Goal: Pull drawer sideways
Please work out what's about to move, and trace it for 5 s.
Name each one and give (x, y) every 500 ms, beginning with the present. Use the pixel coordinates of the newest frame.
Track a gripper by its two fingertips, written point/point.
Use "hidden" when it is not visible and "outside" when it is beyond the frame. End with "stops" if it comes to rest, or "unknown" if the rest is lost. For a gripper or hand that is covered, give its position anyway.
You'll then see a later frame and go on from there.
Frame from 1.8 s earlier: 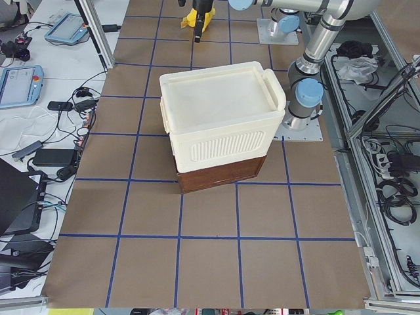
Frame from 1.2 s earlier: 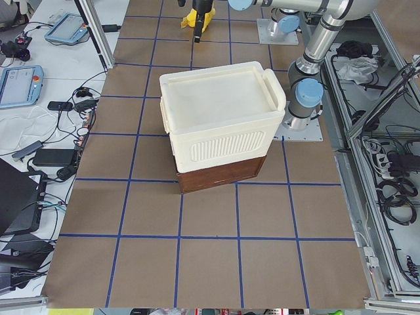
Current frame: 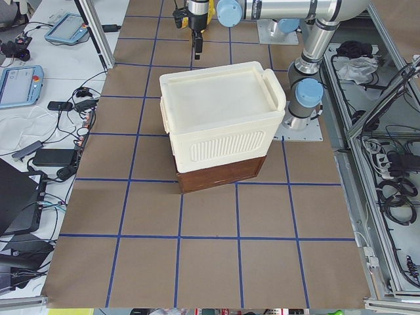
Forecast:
black gripper: (197, 59)/(198, 56) (196, 73)/(198, 70) (194, 85)/(197, 82) (194, 94)/(196, 91) (194, 102)/(197, 99) (195, 107)/(198, 104) (196, 110)/(199, 106) (197, 112)/(200, 108) (199, 113)/(201, 110) stops

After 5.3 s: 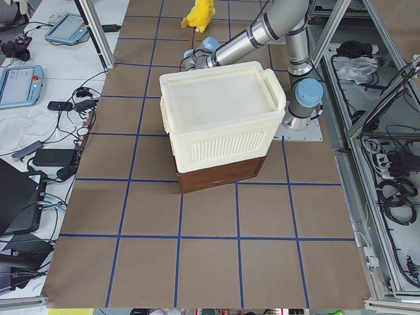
black gripper: (200, 114)/(203, 111) (200, 114)/(203, 111) (200, 114)/(203, 111) (200, 114)/(202, 111) (200, 114)/(202, 112) (200, 114)/(202, 112) (200, 113)/(202, 111) (199, 111)/(201, 109) (198, 109)/(200, 107) (196, 106)/(198, 104) (195, 103)/(197, 101)

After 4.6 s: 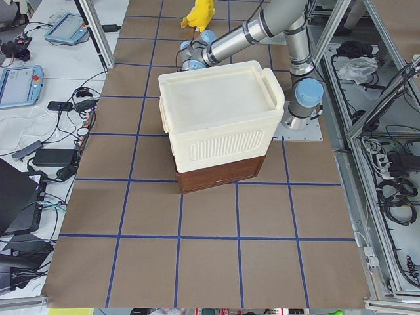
black gripper: (196, 105)/(198, 103) (195, 102)/(197, 100) (194, 100)/(196, 98) (193, 98)/(195, 96) (192, 97)/(195, 95) (192, 96)/(194, 94) (189, 89)/(193, 87) (187, 82)/(192, 81) (185, 76)/(191, 74) (189, 56)/(197, 51) (194, 41)/(200, 34)

